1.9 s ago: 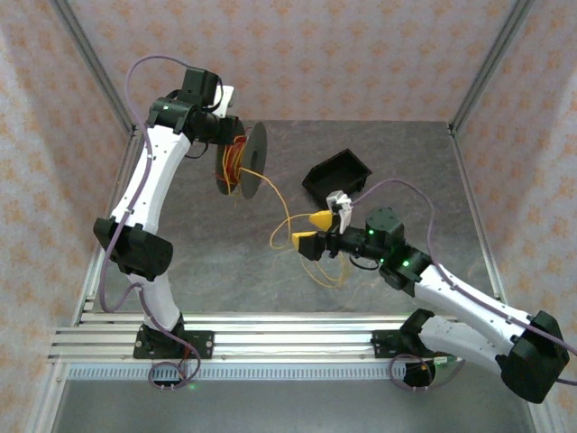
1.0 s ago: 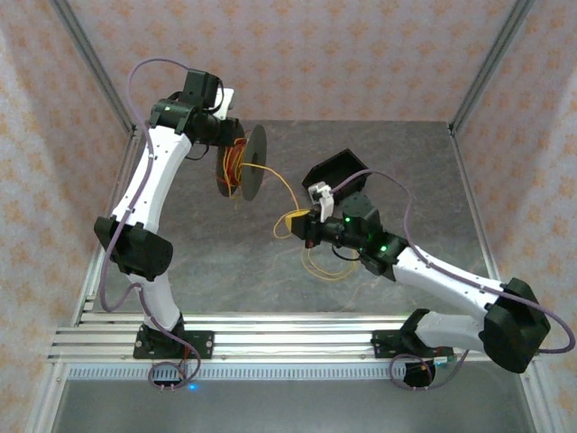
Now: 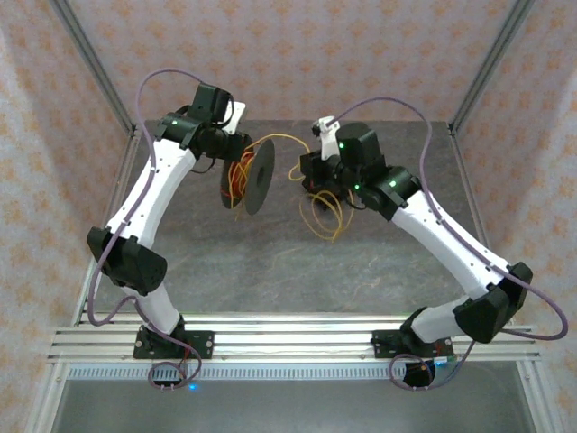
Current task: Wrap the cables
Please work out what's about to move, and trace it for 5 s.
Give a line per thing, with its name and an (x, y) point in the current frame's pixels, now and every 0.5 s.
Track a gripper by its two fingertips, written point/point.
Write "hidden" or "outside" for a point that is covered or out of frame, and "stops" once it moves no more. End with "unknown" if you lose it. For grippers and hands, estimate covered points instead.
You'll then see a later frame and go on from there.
grey spool wound with red wire: (248, 175) (249, 176) (247, 164) (242, 143) (237, 124) (234, 119) (239, 132) (231, 132) (230, 123) (231, 102) (231, 92)
yellow cable: (294, 184) (298, 173) (298, 169) (294, 170) (286, 174) (267, 189) (264, 197) (257, 199) (252, 190) (252, 165) (262, 148)
robot's left gripper: (236, 148)/(237, 148) (236, 150)/(237, 151) (234, 147)/(235, 147) (220, 127)/(220, 127) (203, 108)/(204, 108) (195, 109)/(195, 109) (213, 124)/(213, 124) (203, 119)/(203, 119) (201, 114)/(201, 114) (197, 89)/(197, 89) (190, 76)/(190, 76)
robot's right gripper: (302, 159)/(302, 159) (324, 137)/(324, 137) (330, 137)/(331, 137) (318, 148)/(318, 148) (299, 165)/(299, 165) (265, 179)/(265, 179) (247, 191)/(247, 191) (247, 195)/(260, 186) (296, 181)/(315, 173) (300, 193)/(314, 193) (300, 170)/(310, 169)

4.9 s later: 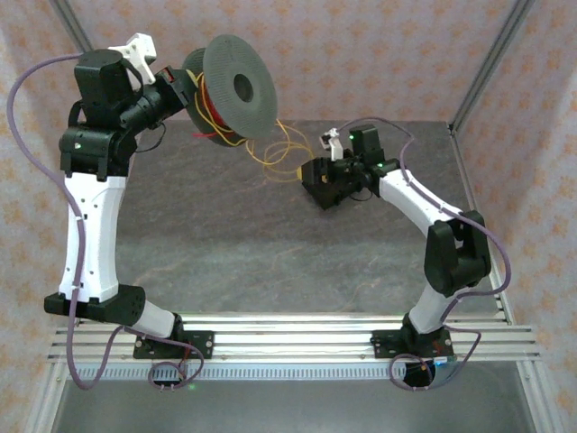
grey spool wound with red wire: (230, 91) (234, 93) (239, 96) (241, 96) (242, 95) (240, 94) (229, 90) (200, 83) (201, 98) (219, 128) (234, 155)
yellow cable: (261, 146) (262, 154) (262, 161) (265, 164) (269, 162) (269, 162) (265, 163) (253, 164) (260, 161) (268, 176) (257, 222)
robot's left gripper: (191, 78)/(191, 78) (194, 79)/(194, 79) (200, 82)/(200, 82) (200, 82)/(200, 82) (199, 81)/(199, 81) (201, 81)/(201, 81) (185, 76)/(186, 76) (164, 73)/(165, 72) (164, 82)/(165, 82) (199, 110)/(200, 110) (224, 140)/(224, 140)
robot's right gripper: (298, 174)/(309, 173) (301, 162)/(310, 158) (303, 150)/(312, 145) (301, 154)/(309, 150) (300, 152)/(307, 147) (300, 151)/(305, 149) (304, 158)/(304, 158) (289, 170)/(289, 170) (288, 167)/(288, 167) (324, 111)/(324, 111) (362, 62)/(362, 62)

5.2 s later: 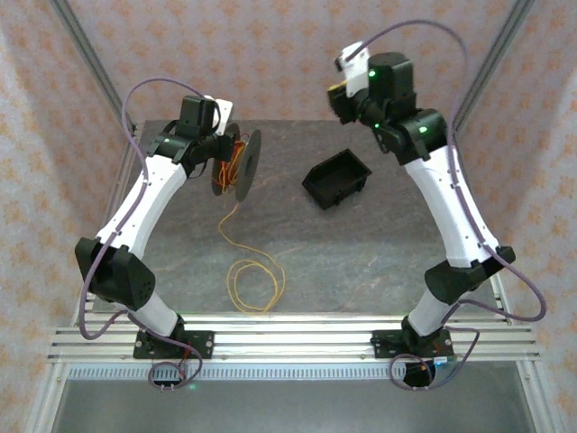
grey spool wound with red wire: (236, 163) (237, 141) (240, 125) (234, 124) (228, 122) (215, 121) (225, 148) (244, 161) (252, 168) (252, 168) (246, 154)
yellow cable: (247, 244) (252, 231) (261, 219) (261, 216) (262, 213) (257, 204) (270, 174) (288, 151) (289, 158) (280, 168) (275, 172)
robot's left gripper: (224, 139)/(225, 140) (218, 114)/(219, 115) (219, 101)/(219, 101) (220, 101)/(220, 101) (212, 101)/(212, 101) (197, 99)/(197, 99) (210, 126)/(210, 126) (229, 139)/(230, 139) (238, 144)/(239, 144) (234, 141)/(234, 141) (217, 128)/(217, 128)
robot's right gripper: (333, 91)/(342, 87) (288, 184)/(312, 179) (273, 189)/(285, 189) (270, 213)/(278, 213) (274, 218)/(274, 218) (260, 211)/(261, 211) (295, 134)/(295, 134) (329, 101)/(329, 101) (339, 120)/(339, 120) (324, 141)/(324, 141) (310, 148)/(311, 148)

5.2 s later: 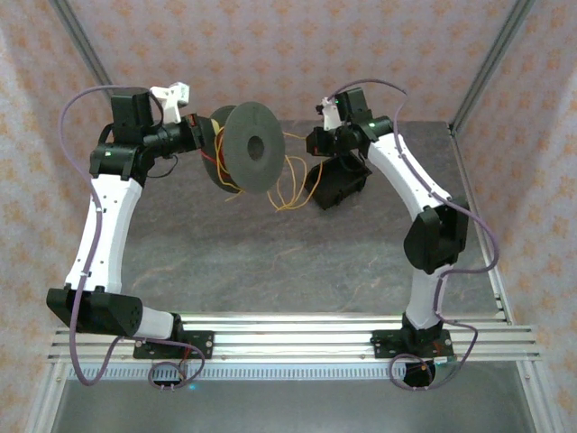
grey spool wound with red wire: (243, 148) (241, 140) (237, 136) (233, 137) (217, 126) (209, 119) (214, 119) (229, 125) (245, 135) (251, 142) (253, 143)
yellow cable: (272, 173) (269, 183) (262, 189) (251, 203) (241, 181) (237, 140) (240, 125) (256, 139) (276, 154) (287, 158) (288, 162)
robot's left gripper: (213, 125)/(214, 125) (205, 122)/(206, 122) (200, 121)/(200, 121) (196, 125)/(196, 124) (186, 120)/(187, 120) (174, 113)/(175, 113) (174, 111)/(174, 111) (191, 112)/(191, 112) (204, 117)/(204, 117) (211, 121)/(211, 121) (214, 122)/(214, 122)
robot's right gripper: (309, 148)/(309, 148) (298, 167)/(298, 167) (292, 166)/(292, 166) (275, 181)/(275, 181) (270, 190)/(276, 189) (273, 202)/(282, 201) (295, 180)/(312, 179) (324, 157)/(337, 159) (338, 145)/(348, 146) stops

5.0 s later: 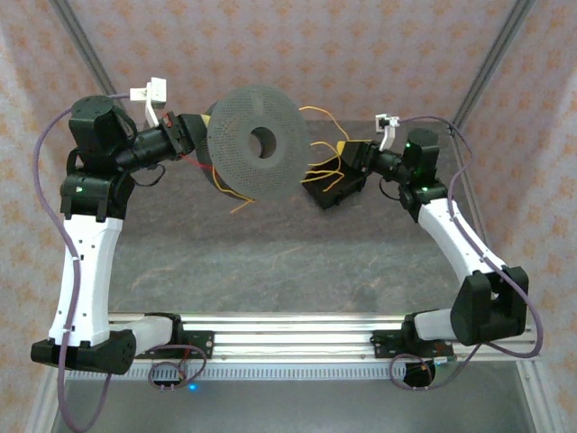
grey spool wound with red wire: (253, 143) (255, 136) (254, 130) (250, 122) (236, 106) (231, 101) (232, 102) (245, 108) (258, 119) (263, 126) (264, 128)
yellow cable: (288, 162) (285, 156) (282, 153) (276, 150) (259, 152) (250, 141) (247, 121) (261, 121) (294, 140) (299, 152) (299, 156)
robot's left gripper: (214, 122)/(214, 122) (213, 115)/(213, 115) (213, 114)/(213, 114) (205, 100)/(205, 100) (196, 90)/(197, 90) (196, 95)/(197, 95) (197, 93)/(197, 93) (205, 91)/(206, 91) (220, 97)/(221, 97) (224, 104)/(224, 104) (225, 106)/(225, 106)
robot's right gripper: (339, 145)/(347, 144) (333, 144)/(342, 143) (326, 145)/(334, 143) (322, 155)/(322, 155) (290, 199)/(290, 199) (287, 193)/(287, 193) (303, 172)/(336, 169) (345, 147)/(371, 154) (357, 144)/(368, 147) (354, 140)/(365, 141) (351, 139)/(362, 139)

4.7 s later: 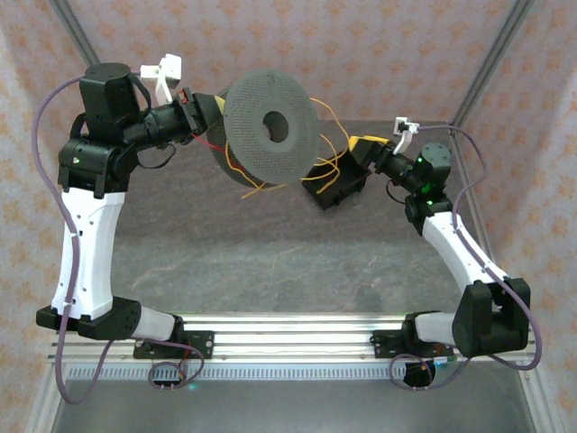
grey spool wound with red wire: (264, 128) (264, 128) (270, 125) (267, 109) (251, 89) (244, 103) (247, 131) (249, 151) (251, 171) (252, 179) (252, 179)
yellow cable: (298, 155) (300, 156) (294, 154) (284, 150) (265, 155) (246, 179) (242, 197) (246, 207) (250, 217) stops
robot's left gripper: (225, 106)/(225, 106) (225, 106)/(225, 106) (228, 103)/(229, 103) (227, 100)/(227, 100) (204, 64)/(204, 64) (213, 92)/(213, 92) (227, 121)/(227, 121) (237, 163)/(238, 163) (233, 146)/(248, 146) (212, 144)/(245, 142) (212, 155)/(244, 152)
robot's right gripper: (352, 139)/(363, 139) (351, 140)/(361, 139) (339, 135)/(348, 132) (335, 138)/(336, 137) (301, 181)/(301, 181) (263, 206)/(263, 206) (275, 204)/(275, 204) (275, 241)/(275, 241) (276, 234)/(276, 234) stops

